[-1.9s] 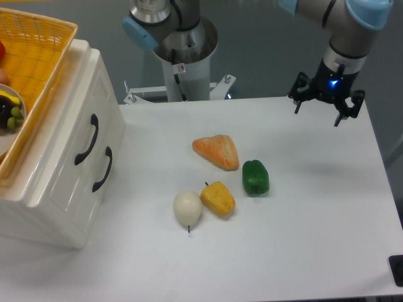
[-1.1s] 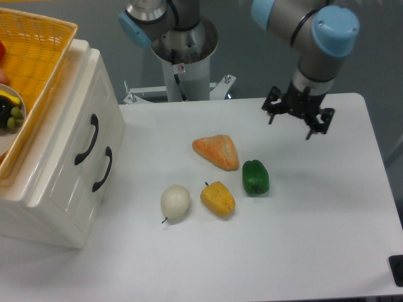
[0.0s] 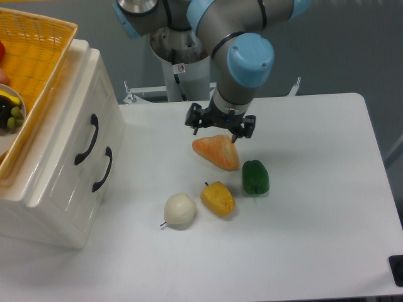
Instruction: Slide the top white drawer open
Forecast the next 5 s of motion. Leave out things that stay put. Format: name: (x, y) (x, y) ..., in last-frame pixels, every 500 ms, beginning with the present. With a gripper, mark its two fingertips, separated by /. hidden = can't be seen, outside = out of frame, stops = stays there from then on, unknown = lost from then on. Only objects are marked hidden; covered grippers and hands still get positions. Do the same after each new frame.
gripper: (232, 140)/(197, 132) (206, 137)/(170, 131) (175, 140)/(139, 135) (153, 141)/(115, 136) (141, 142)/(103, 135) (132, 146)/(94, 137) (123, 152)/(85, 141) (125, 151)/(88, 140) stops

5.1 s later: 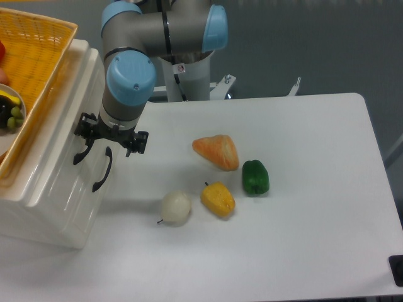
white drawer with black handle: (35, 137) (38, 137) (41, 137) (47, 138) (59, 138) (70, 139) (78, 139) (84, 139) (92, 138) (99, 138) (102, 139)
gripper: (127, 153)/(90, 142) (130, 155)/(93, 145) (132, 155)/(95, 145) (140, 155)/(103, 146) (153, 156)/(116, 147) (168, 155)/(131, 147) (175, 155)/(139, 147) (182, 156)/(145, 147) (191, 155)/(155, 146) (199, 154)/(162, 146) (201, 154)/(164, 146)

